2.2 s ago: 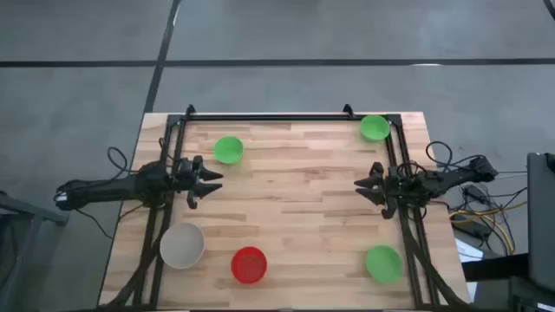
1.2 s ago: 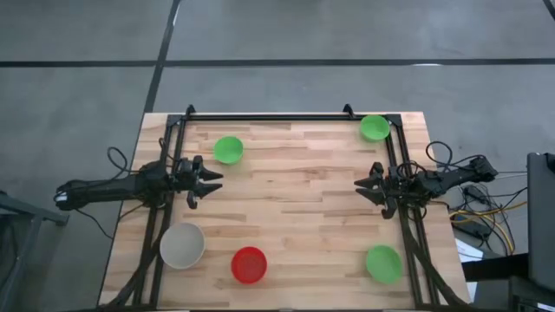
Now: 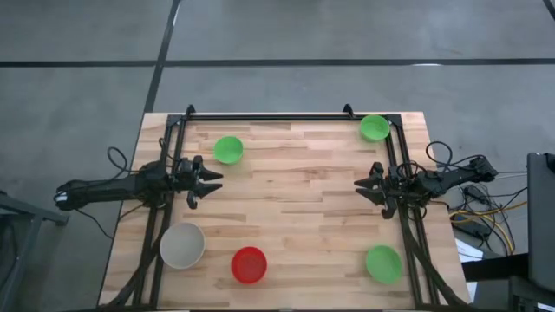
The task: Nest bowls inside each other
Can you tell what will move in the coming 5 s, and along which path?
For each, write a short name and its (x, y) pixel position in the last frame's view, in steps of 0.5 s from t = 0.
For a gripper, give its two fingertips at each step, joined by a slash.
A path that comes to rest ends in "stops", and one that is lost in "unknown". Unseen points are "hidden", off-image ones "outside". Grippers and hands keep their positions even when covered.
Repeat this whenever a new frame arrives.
robot's left gripper: (225, 179)/(225, 187) (225, 179)/(225, 187) (225, 179)/(225, 187) (225, 179)/(225, 187) (225, 181)/(224, 189) (219, 174)/(218, 183) (212, 166)/(212, 175) (204, 171)/(207, 179) (191, 183)/(191, 192) (171, 191)/(171, 199) (181, 197)/(181, 205)

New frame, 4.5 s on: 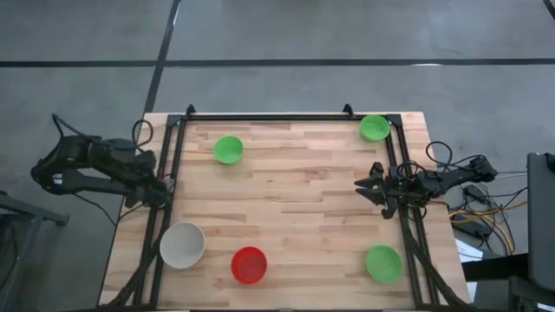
robot's left gripper: (171, 191)/(171, 199) (181, 197)/(181, 205) (175, 201)/(175, 209) (184, 202)/(185, 211) (187, 208)/(186, 217) (189, 217)/(187, 227) (192, 221)/(190, 230) (194, 222)/(193, 231) (194, 223)/(194, 231) (196, 226)/(196, 230) (197, 228)/(197, 228)

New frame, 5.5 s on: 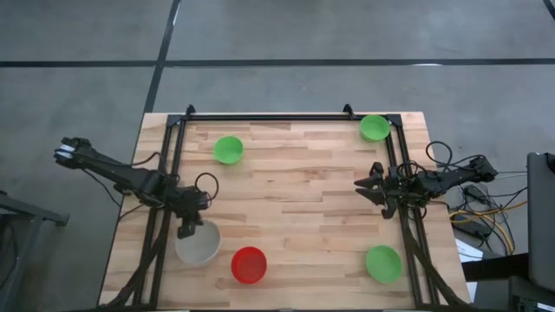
white bowl: (198, 243) (209, 237) (227, 225) (247, 214) (265, 208) (275, 207) (278, 206) stops
robot's left gripper: (203, 224)/(203, 224) (214, 217)/(213, 217) (230, 203)/(230, 203) (246, 194)/(246, 194) (265, 189)/(265, 189) (273, 189)/(273, 189) (274, 190)/(274, 190) (276, 188)/(276, 190) (275, 185)/(276, 189) (276, 179)/(278, 185) (267, 168)/(270, 173)

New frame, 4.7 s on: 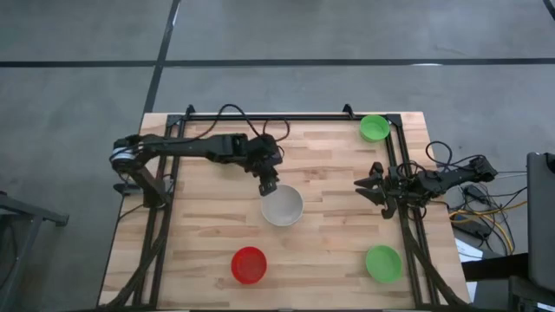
robot's left gripper: (277, 174)/(278, 179) (261, 165)/(263, 170) (245, 162)/(248, 166) (230, 157)/(234, 162) (226, 153)/(231, 159) (223, 147)/(227, 153) (231, 145)/(236, 150) (234, 146)/(239, 151) (234, 150)/(241, 154) (240, 153)/(246, 157) (240, 154)/(246, 157)

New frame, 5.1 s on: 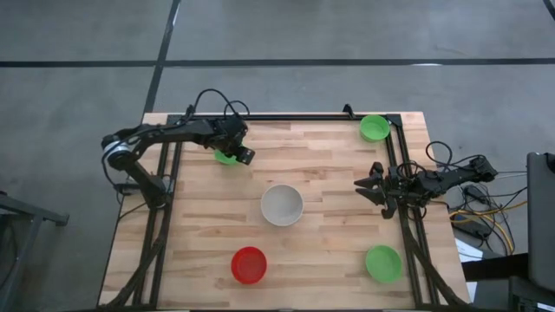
green bowl: (228, 150) (228, 150) (229, 150) (230, 150) (231, 148) (233, 140) (236, 133) (241, 134) (247, 145) (255, 155) (264, 164)
robot's left gripper: (240, 155)/(246, 158) (239, 156)/(245, 159) (241, 157)/(243, 158) (242, 157)/(242, 157) (242, 155)/(243, 155) (243, 144)/(243, 144) (244, 139)/(244, 139) (244, 138)/(244, 138) (246, 150)/(246, 150) (254, 166)/(254, 166) (263, 177)/(263, 177)

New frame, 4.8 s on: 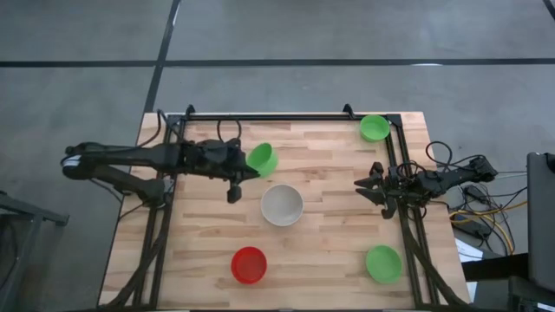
green bowl: (261, 160) (270, 170) (277, 177) (278, 185) (280, 194) (281, 202) stops
robot's left gripper: (259, 173)/(259, 173) (267, 183)/(267, 183) (274, 190)/(274, 190) (279, 200)/(279, 200) (280, 208)/(280, 208) (279, 214)/(279, 215) (281, 216)/(281, 216) (282, 216)/(282, 218) (284, 215)/(284, 219) (286, 213)/(287, 218) (285, 204)/(285, 211)

